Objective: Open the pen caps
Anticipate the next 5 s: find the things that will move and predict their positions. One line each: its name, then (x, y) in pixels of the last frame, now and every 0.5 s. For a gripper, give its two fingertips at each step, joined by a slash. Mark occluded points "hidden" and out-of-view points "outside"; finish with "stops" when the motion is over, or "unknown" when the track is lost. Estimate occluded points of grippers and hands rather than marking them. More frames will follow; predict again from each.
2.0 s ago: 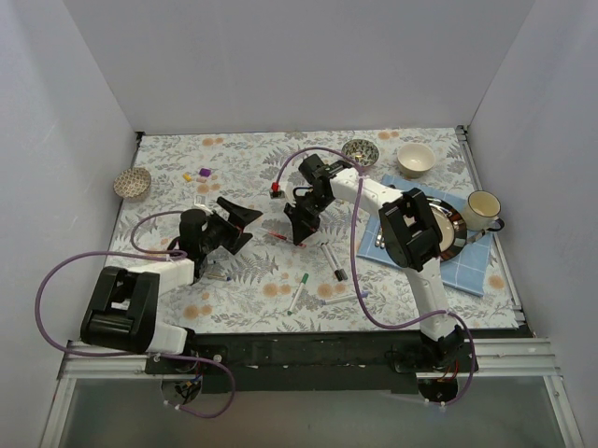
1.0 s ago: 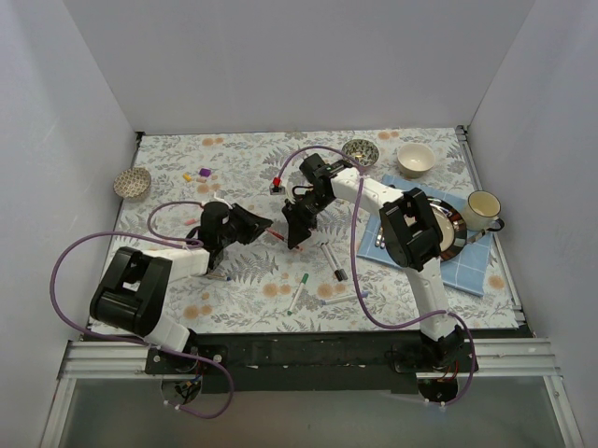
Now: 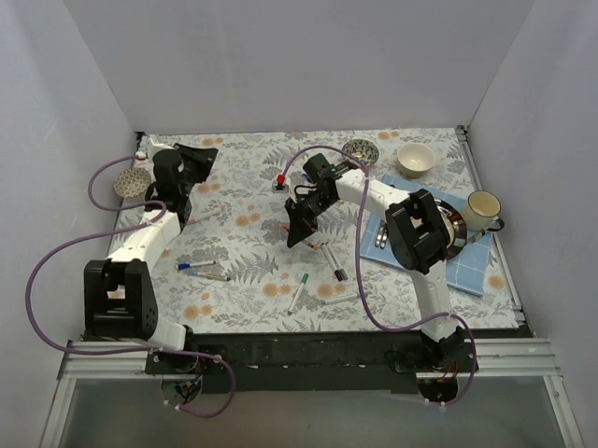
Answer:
red and white pen: (300, 237) (312, 228) (318, 223) (329, 213) (333, 201) stops
white pen with lavender tip: (345, 299) (345, 299) (345, 299) (345, 299) (345, 299) (345, 299) (345, 299) (345, 299) (344, 299) (343, 299) (339, 282)
lavender pen cap: (363, 295) (363, 295) (363, 295) (363, 295) (363, 295) (363, 295) (363, 295) (363, 295) (362, 295) (361, 295) (356, 282)
robot's left gripper: (215, 152)/(216, 150) (199, 181)/(200, 179) (194, 191)/(198, 183) (192, 180)/(205, 157) (208, 205)/(228, 195) (205, 213)/(229, 205) (208, 215)/(231, 207) (211, 223)/(232, 211) (210, 220)/(231, 209) stops
robot's right gripper: (287, 245)/(287, 244) (301, 230)/(301, 229) (305, 228)/(305, 228) (321, 217)/(322, 217) (325, 209)/(326, 207) (330, 203)/(333, 196) (328, 229)/(330, 218) (330, 280)/(326, 268) (334, 302)/(329, 289) (335, 305)/(333, 302) (329, 298)/(329, 298)

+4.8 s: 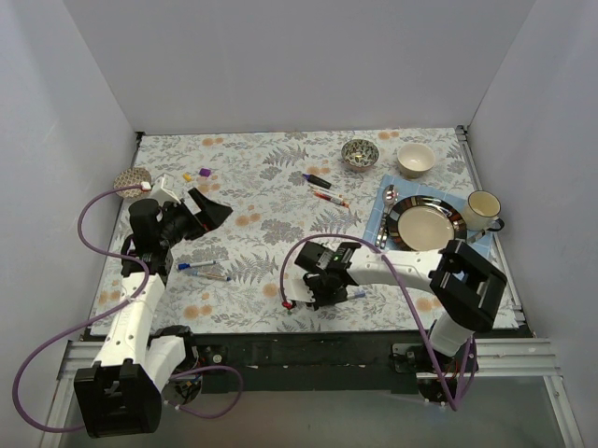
white pen with lavender tip: (343, 299) (334, 262) (337, 231) (341, 218) (341, 216) (341, 221) (326, 252) hidden (326, 259) (327, 255) (356, 224)
lavender pen cap: (361, 295) (350, 267) (344, 247) (343, 235) (342, 232) hidden hidden hidden hidden hidden hidden
robot's left gripper: (209, 218)/(231, 208) (229, 226)/(244, 215) (288, 246)/(303, 248) (327, 233)/(339, 234) (344, 233)/(350, 234) (345, 238)/(346, 238) (324, 270)/(325, 269) (324, 287)/(325, 286) (320, 288)/(322, 288) (322, 271)/(324, 272) (308, 312)/(310, 312)
robot's right gripper: (331, 301)/(331, 301) (323, 261)/(323, 261) (333, 208)/(333, 208) (339, 202)/(339, 202) (340, 203)/(340, 203) (341, 207)/(342, 205) (353, 248)/(347, 215) (335, 285)/(320, 268) (324, 274)/(323, 273) (327, 255)/(326, 254) (367, 220)/(366, 219)

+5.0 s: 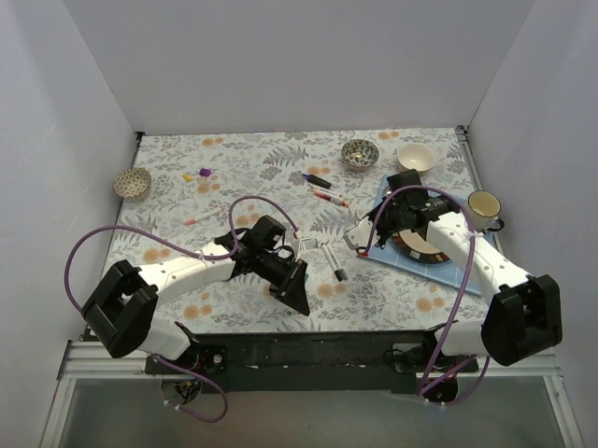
white pen with lavender tip: (359, 221) (345, 212) (337, 208) stops
robot's left gripper: (308, 312)/(309, 313) (277, 243)/(280, 243) (260, 230)/(263, 230) (251, 225)/(254, 225) (227, 194)/(229, 191) (196, 189)/(198, 187) (189, 190)/(201, 177) (211, 197)/(232, 185) (206, 217)/(230, 206) (206, 215)/(229, 205) (226, 221)/(243, 211)
robot's right gripper: (367, 219)/(366, 217) (351, 215)/(351, 214) (328, 213)/(328, 212) (331, 205)/(336, 197) (323, 203)/(327, 193) (322, 217)/(324, 208) (325, 220)/(328, 211) (330, 251)/(330, 238) (316, 293)/(299, 276) (302, 303)/(291, 296) (301, 301)/(301, 301)

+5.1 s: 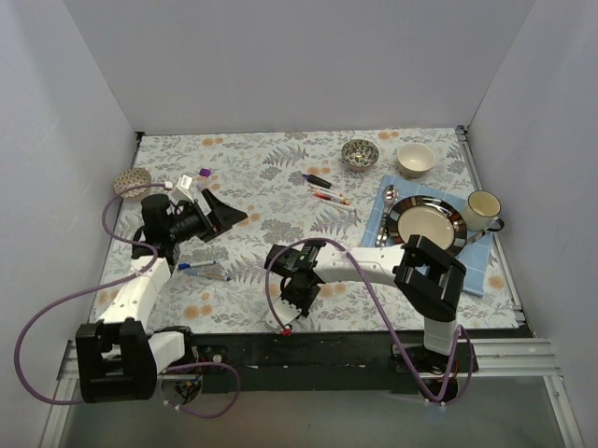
white pen with green tip: hidden hidden hidden hidden hidden (282, 251) (279, 243) (282, 234) stops
green pen cap: hidden hidden hidden hidden hidden (278, 232) (270, 226) (272, 220) hidden hidden hidden
robot's left gripper: (232, 225)/(247, 214) (288, 278)/(302, 266) (300, 297)/(308, 293) (305, 299)/(308, 298) (306, 287)/(309, 285) (287, 257)/(290, 256) (271, 233)/(273, 231) (281, 228)/(283, 226) (283, 226)/(285, 224) (274, 222)/(283, 215) (276, 218)/(278, 217)
robot's right gripper: (301, 300)/(301, 300) (296, 307)/(296, 307) (295, 308)/(295, 308) (298, 310)/(298, 310) (301, 309)/(287, 301) (290, 282)/(279, 262) (302, 246)/(309, 227) (283, 256)/(292, 242) (288, 245)/(288, 245) stops

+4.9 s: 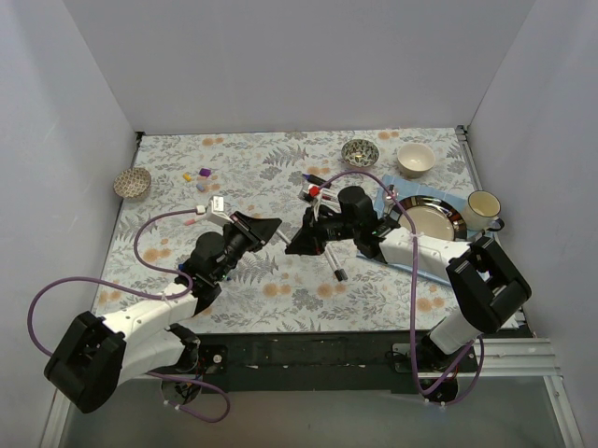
white pen with green tip: (284, 238) (284, 234) (299, 234) (320, 220) (324, 215) (336, 206) (338, 213) stops
robot's left gripper: (278, 219)/(280, 218) (236, 184)/(238, 183) (196, 178)/(197, 175) (189, 185)/(190, 182) (187, 197)/(194, 184) (194, 184)/(207, 164) (224, 214)/(246, 208) (222, 217)/(245, 210) stops
robot's right gripper: (286, 248)/(286, 247) (285, 245)/(285, 244) (301, 243)/(301, 241) (320, 227)/(320, 226) (325, 223)/(325, 222) (337, 209)/(338, 207) (343, 219)/(343, 217) (344, 217)/(348, 207) (340, 227)/(343, 214) (338, 253)/(337, 239) (338, 262)/(335, 247)

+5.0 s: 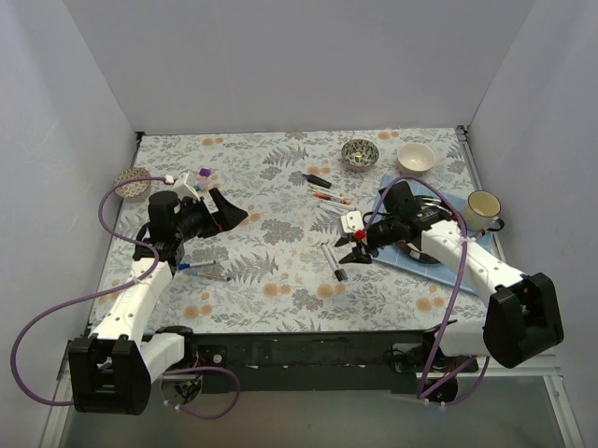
white pen with black cap: (331, 262) (331, 262) (331, 262) (331, 262) (331, 262) (331, 262) (325, 262) (322, 261) (317, 260) stops
white pen with grey cap: (336, 261) (336, 261) (336, 261) (336, 261) (336, 261) (336, 261) (333, 259) (331, 257) (332, 257) (332, 260) (327, 244)
robot's left gripper: (224, 220)/(247, 213) (225, 220)/(247, 213) (225, 220)/(247, 213) (226, 219)/(248, 213) (226, 219)/(248, 213) (226, 219)/(248, 213) (225, 219)/(248, 212) (225, 218)/(248, 212) (225, 218)/(248, 212) (246, 232)/(259, 223) (281, 247)/(293, 239)
robot's right gripper: (338, 261)/(334, 246) (339, 270)/(334, 254) (337, 273)/(331, 259) (335, 263)/(331, 253) (342, 266)/(335, 258) (341, 270)/(333, 263) (335, 266)/(330, 261) (331, 265)/(326, 258) (331, 262)/(330, 261) (327, 264)/(326, 263) (319, 246)/(319, 244)

